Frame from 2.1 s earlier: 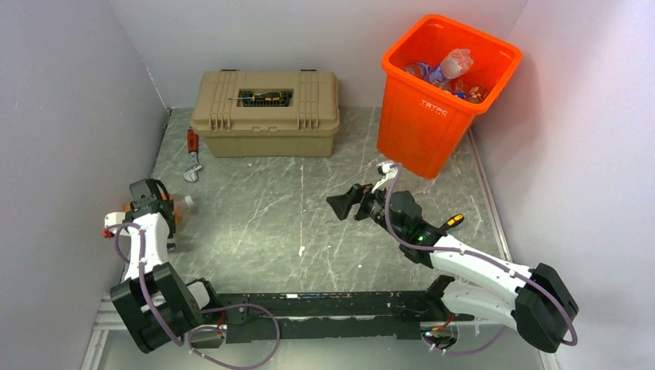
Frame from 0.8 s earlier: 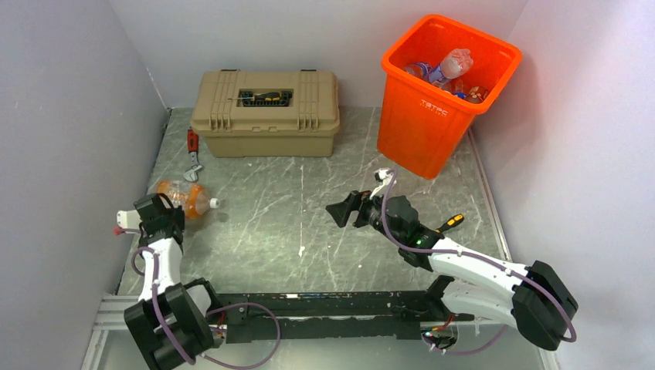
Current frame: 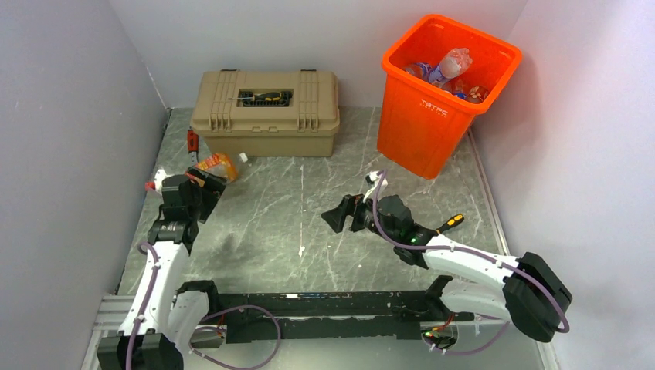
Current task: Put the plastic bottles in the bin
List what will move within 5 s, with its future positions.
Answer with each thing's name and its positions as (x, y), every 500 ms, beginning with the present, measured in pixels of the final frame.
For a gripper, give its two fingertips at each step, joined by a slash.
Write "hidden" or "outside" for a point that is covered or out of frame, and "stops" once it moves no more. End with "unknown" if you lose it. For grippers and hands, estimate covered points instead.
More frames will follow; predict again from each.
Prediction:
orange-labelled plastic bottle: (215, 170) (218, 168) (217, 169) (217, 168) (217, 168) (219, 175) (229, 173) (255, 169) (262, 170) (265, 170) (352, 101)
robot's left gripper: (212, 202)/(225, 179) (203, 201)/(214, 174) (206, 188)/(214, 161) (206, 183)/(210, 156) (209, 168)/(211, 153) (211, 174)/(212, 173) (220, 172)/(221, 171) (249, 170)/(249, 169) (253, 174)/(254, 172) (253, 174)/(254, 173) (231, 143)/(246, 134)
robot's right gripper: (322, 214)/(343, 208) (326, 215)/(347, 208) (327, 216)/(348, 208) (327, 217)/(348, 208) (329, 218)/(351, 210) (330, 219)/(351, 211) (318, 226)/(336, 217) (277, 217)/(294, 205) (274, 214)/(290, 205) (274, 211)/(281, 208) (324, 173)/(333, 168)

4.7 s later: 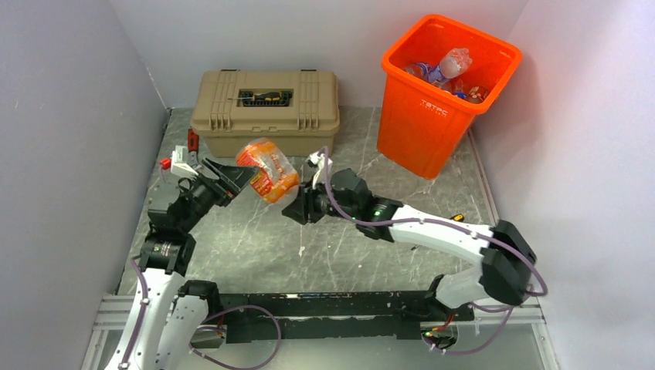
orange-labelled plastic bottle: (269, 171) (428, 37) (493, 17) (502, 18) (464, 34) hidden (457, 75) stops
clear bottle with blue label: (450, 67) hidden (448, 67) (439, 69) (424, 73) stops
robot's left gripper: (246, 178)/(257, 167) (220, 140)/(241, 131) (228, 172)/(249, 159) (237, 178)/(257, 166) (240, 179)/(260, 167) (239, 180)/(260, 168) (226, 179)/(251, 169) (214, 180)/(240, 168) (212, 174)/(242, 165) (206, 155)/(237, 147) (220, 149)/(244, 132)
robot's right gripper: (283, 210)/(290, 206) (404, 90)/(417, 91) (476, 57)/(487, 63) (477, 47)/(486, 54) (435, 68)/(445, 76) (435, 45)/(461, 65) (420, 59)/(456, 67) (403, 157)/(431, 160) (401, 177)/(427, 185) (425, 174)/(452, 184) (430, 176)/(455, 180)

